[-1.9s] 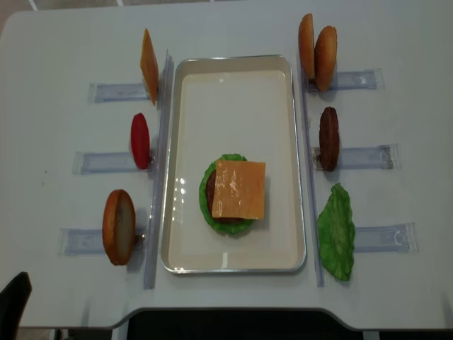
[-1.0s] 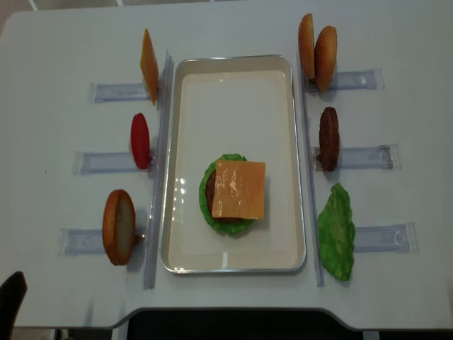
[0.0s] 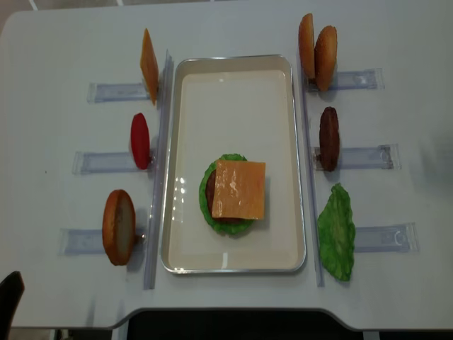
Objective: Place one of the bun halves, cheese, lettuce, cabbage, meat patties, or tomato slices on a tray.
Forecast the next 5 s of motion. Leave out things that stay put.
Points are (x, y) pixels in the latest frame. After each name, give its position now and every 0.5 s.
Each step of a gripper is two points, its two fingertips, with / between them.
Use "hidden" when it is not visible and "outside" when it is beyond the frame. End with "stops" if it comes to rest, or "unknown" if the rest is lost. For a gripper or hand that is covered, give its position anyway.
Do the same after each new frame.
right gripper: outside outside outside outside outside outside outside outside (291, 13)/(323, 11) (290, 25)/(322, 22) (288, 21)/(320, 18)

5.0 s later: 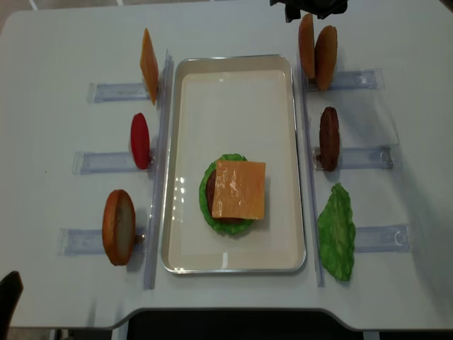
sesame top bun half: (306, 46) (306, 46) (306, 46) (305, 47) (305, 46) (304, 38) (309, 33) (317, 40) (280, 67) (244, 124) (233, 147)
right gripper: (288, 21)/(320, 18) (288, 31)/(319, 27) (291, 38)/(317, 34) (297, 42)/(314, 39) (296, 42)/(314, 39) (296, 30)/(314, 27) (300, 21)/(319, 20) (307, 24)/(330, 25) (273, 49)/(294, 55) (240, 106)/(258, 114) (229, 129)/(247, 137)

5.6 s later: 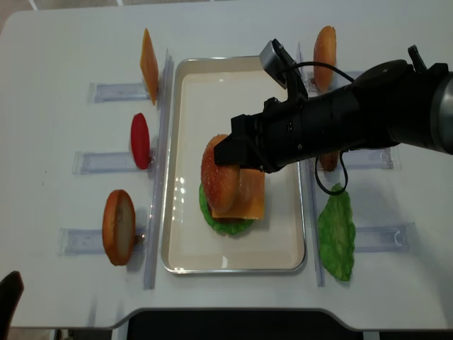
sesame top bun half: (220, 174) (221, 171) (222, 171) (221, 175) (219, 179) (220, 181) (224, 185) (228, 186) (229, 187) (233, 188) (233, 188)
right gripper: (216, 156)/(234, 163) (216, 154)/(235, 161) (217, 153)/(236, 161) (217, 157)/(235, 165) (215, 161)/(233, 168) (215, 162)/(234, 171) (213, 166)/(240, 177) (210, 165)/(248, 182) (220, 155)/(257, 168) (224, 133)/(261, 145) (272, 105)/(311, 111)

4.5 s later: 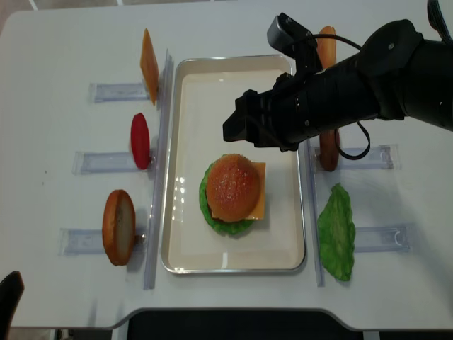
right gripper: (224, 132)/(261, 144) (274, 103)/(313, 109) (324, 74)/(365, 74) (397, 70)/(429, 69) (430, 76)/(452, 75) outside outside outside outside outside outside

